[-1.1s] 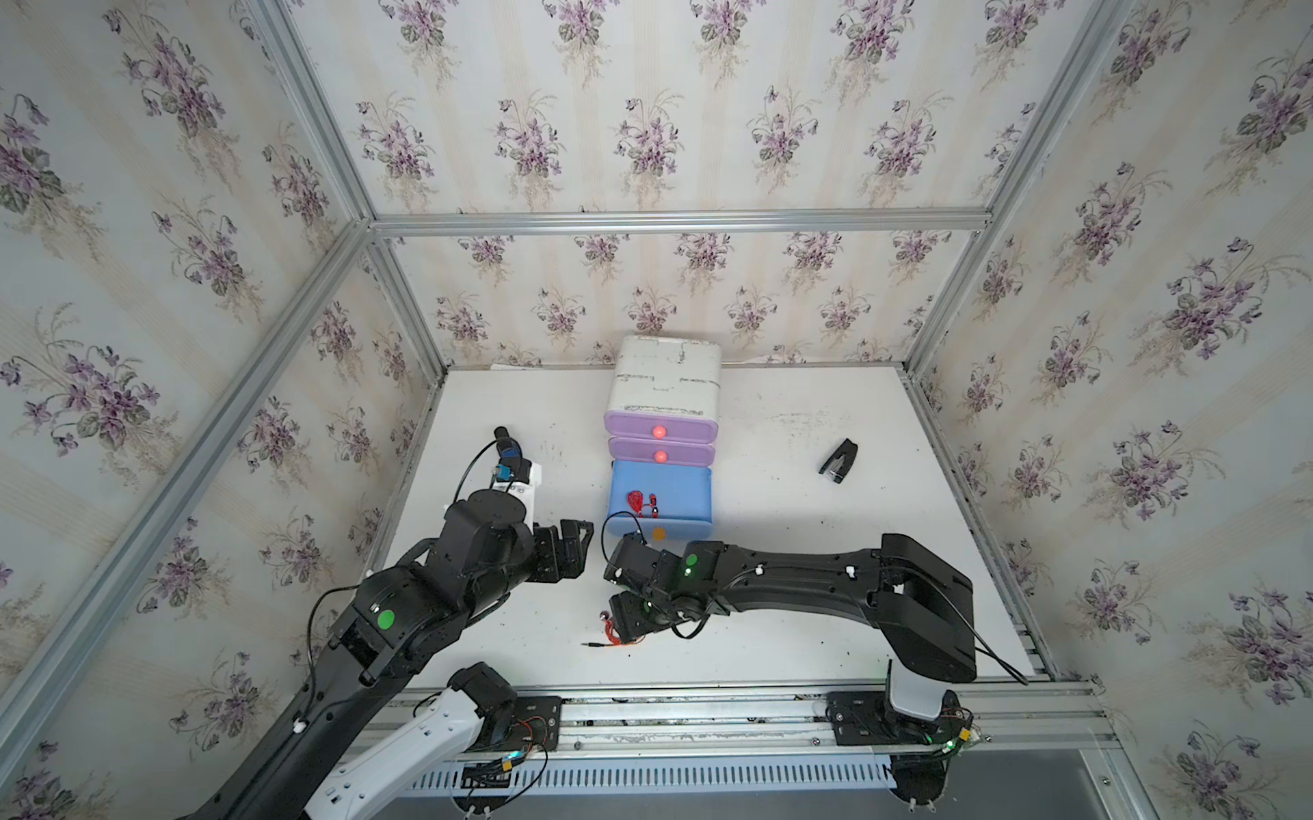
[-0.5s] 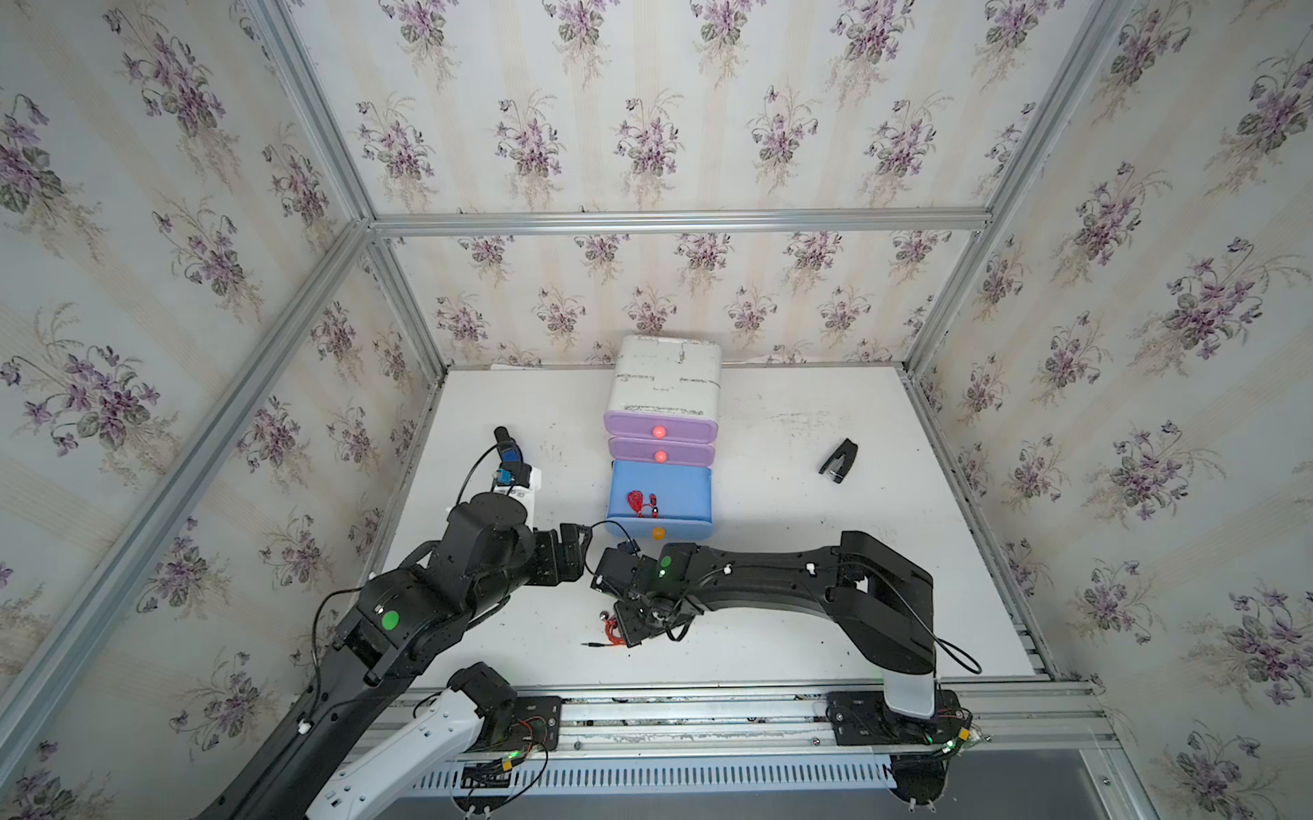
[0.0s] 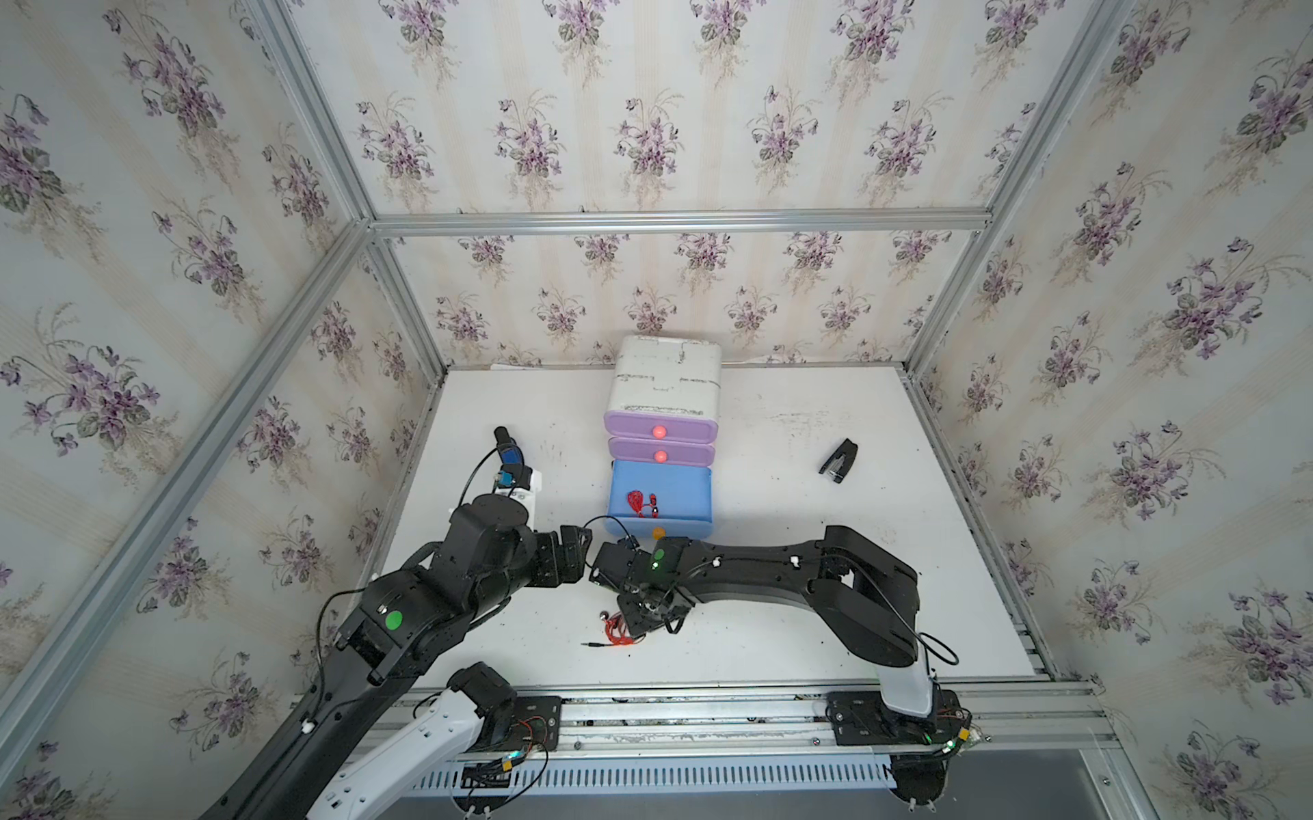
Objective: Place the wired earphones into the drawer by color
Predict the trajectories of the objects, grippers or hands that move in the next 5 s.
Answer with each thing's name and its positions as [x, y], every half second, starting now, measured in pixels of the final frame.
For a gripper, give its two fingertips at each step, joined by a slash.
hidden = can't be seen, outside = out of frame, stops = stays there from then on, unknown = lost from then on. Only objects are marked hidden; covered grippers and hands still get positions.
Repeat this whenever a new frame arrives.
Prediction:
coiled orange-red wired earphones: [616, 631] [622, 627] [628, 621] [652, 556] [670, 495] [677, 500] [685, 507] stops
robot's left gripper: [539, 535]/[591, 534] [538, 537]/[589, 535] [535, 538]/[587, 536] [540, 555]/[592, 552] [551, 569]/[601, 565] [555, 570]/[604, 566] [555, 571]/[604, 567] [586, 592]/[617, 587] [627, 585]/[633, 582] [647, 552]/[652, 550] [653, 532]/[656, 530]
robot's right gripper: [634, 623]/[660, 611] [648, 617]/[653, 614] [653, 619]/[655, 618] [672, 557]/[674, 556] [687, 493]/[689, 493] [691, 500]/[694, 500] [690, 502]/[700, 503] [685, 480]/[698, 481] [693, 375]/[712, 379] [705, 360]/[727, 364] [703, 374]/[725, 378]

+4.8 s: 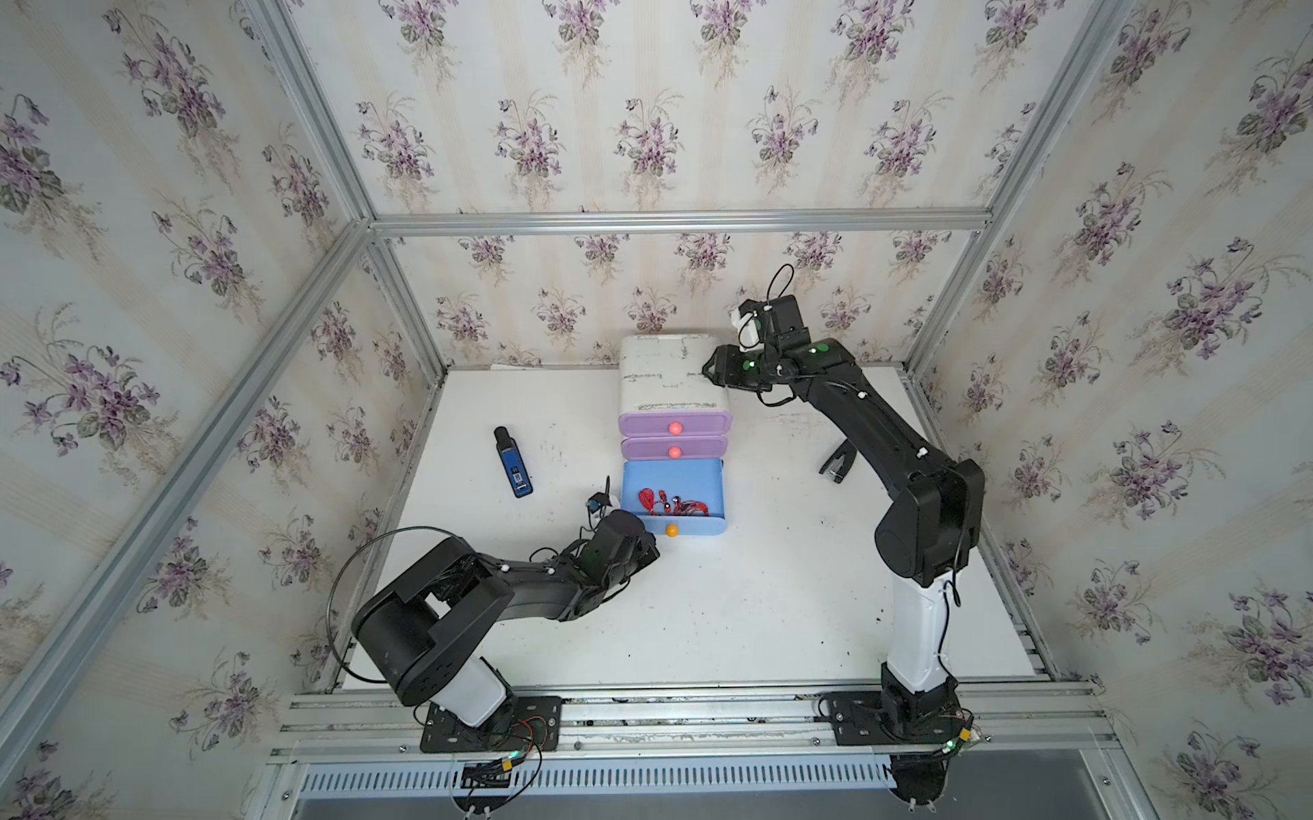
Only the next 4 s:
coiled orange-red wired earphones: [689, 508] [690, 491] [691, 480] hidden hidden hidden hidden hidden hidden
bundled red wired earphones: [652, 500] [652, 483] [652, 471] hidden hidden hidden hidden hidden hidden
blue drawer with orange knob: [673, 498] [673, 483] [673, 466] [672, 456] stops
robot's left gripper: [649, 541]/[654, 538] [662, 515]/[664, 515] [670, 491]/[671, 491] [669, 485]/[670, 485] [668, 486]/[672, 483] [668, 508]/[700, 496] [464, 465]/[523, 451] [485, 486]/[536, 483] [485, 478]/[536, 475]
robot's right gripper: [702, 371]/[724, 375] [703, 375]/[725, 379] [702, 375]/[724, 379] [701, 376]/[723, 379] [698, 377]/[721, 380] [724, 353]/[770, 354] [841, 470]/[896, 480] [850, 473]/[901, 485] [847, 463]/[898, 474]

